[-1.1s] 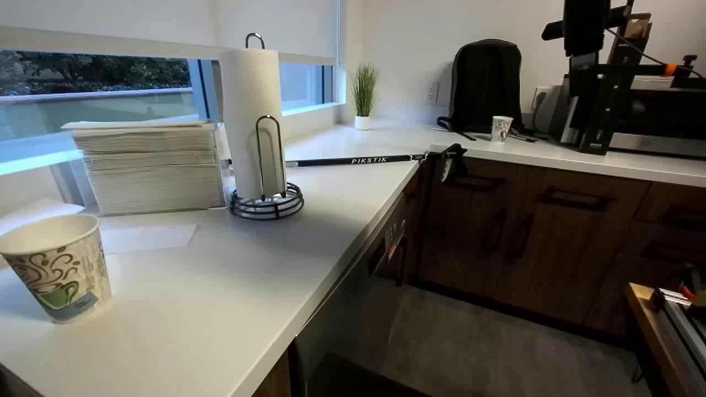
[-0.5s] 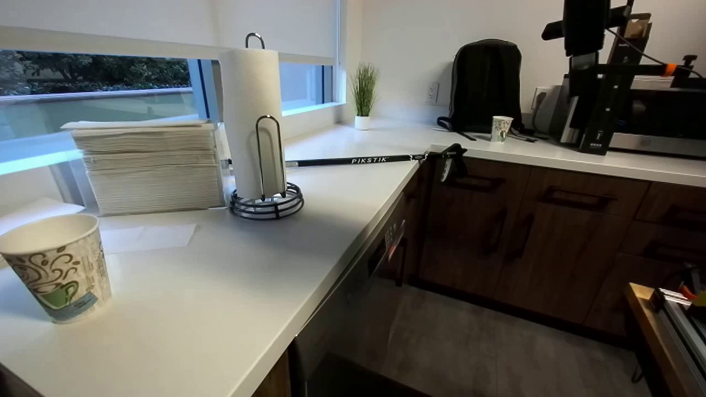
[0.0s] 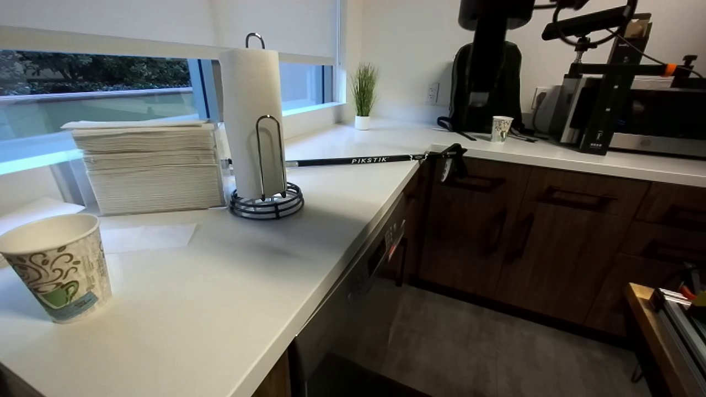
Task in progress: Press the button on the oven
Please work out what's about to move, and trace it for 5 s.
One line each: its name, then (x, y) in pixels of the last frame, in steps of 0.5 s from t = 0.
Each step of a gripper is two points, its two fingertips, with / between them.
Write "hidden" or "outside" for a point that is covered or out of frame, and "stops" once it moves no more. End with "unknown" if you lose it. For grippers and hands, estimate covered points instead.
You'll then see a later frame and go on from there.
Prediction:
gripper: (477, 125)/(477, 129) (420, 174)/(409, 183) (416, 211)/(399, 219) (424, 233)/(408, 245) (423, 245)/(408, 259) (406, 279)/(393, 291) (365, 282)/(363, 284) (365, 296)/(364, 296) (362, 304)/(361, 304) (357, 300)/(356, 300) (355, 304)/(355, 304)

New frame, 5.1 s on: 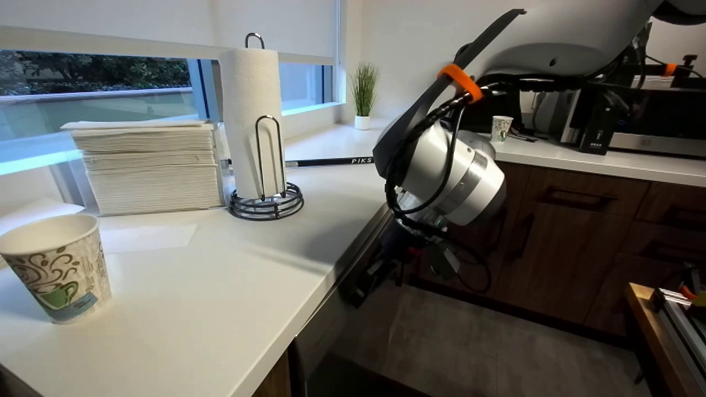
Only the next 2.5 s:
gripper: (355, 304)/(355, 304) (354, 303)/(354, 303) (354, 304)/(354, 304) (404, 339)/(404, 339) (460, 331)/(455, 340) (479, 265)/(465, 294)

